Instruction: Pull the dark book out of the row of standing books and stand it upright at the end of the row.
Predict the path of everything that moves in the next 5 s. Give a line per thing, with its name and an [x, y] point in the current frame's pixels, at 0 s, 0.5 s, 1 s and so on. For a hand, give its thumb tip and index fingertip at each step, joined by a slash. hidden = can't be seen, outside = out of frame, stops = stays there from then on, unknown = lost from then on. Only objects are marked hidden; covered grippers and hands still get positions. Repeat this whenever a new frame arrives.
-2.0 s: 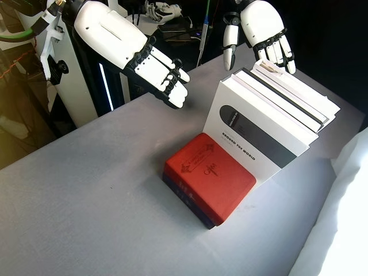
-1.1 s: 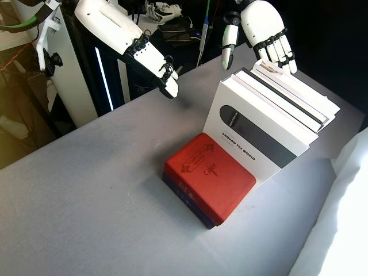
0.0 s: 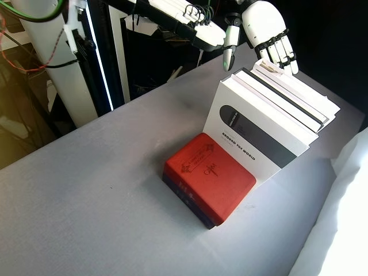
left robot hand: [179, 24]/[224, 37] [212, 38]/[256, 54] [212, 53]/[252, 74] [224, 49]/[267, 68] [221, 52]/[261, 74] [219, 48]/[259, 71] [213, 43]/[252, 67] [215, 39]/[259, 63] [215, 43]/[257, 69] [217, 49]/[256, 74] [210, 43]/[250, 68]

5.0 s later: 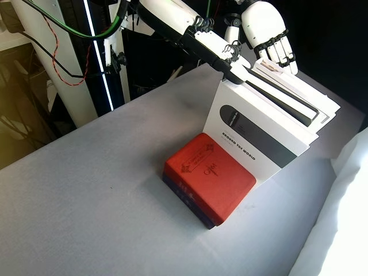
dark hardcover book: [260, 120] [252, 112] [250, 111] [250, 111] [249, 111] [245, 107] [235, 98] [220, 102] [204, 106] [206, 111] [208, 115]
left robot hand: [210, 43]/[250, 68] [193, 32]/[233, 55] [185, 30]/[225, 53] [193, 26]/[239, 43] [189, 38]/[231, 60] [183, 37]/[225, 57] [168, 33]/[212, 49] [152, 49]/[187, 72] [137, 64]/[163, 95] [142, 63]/[170, 94] [159, 49]/[193, 74]

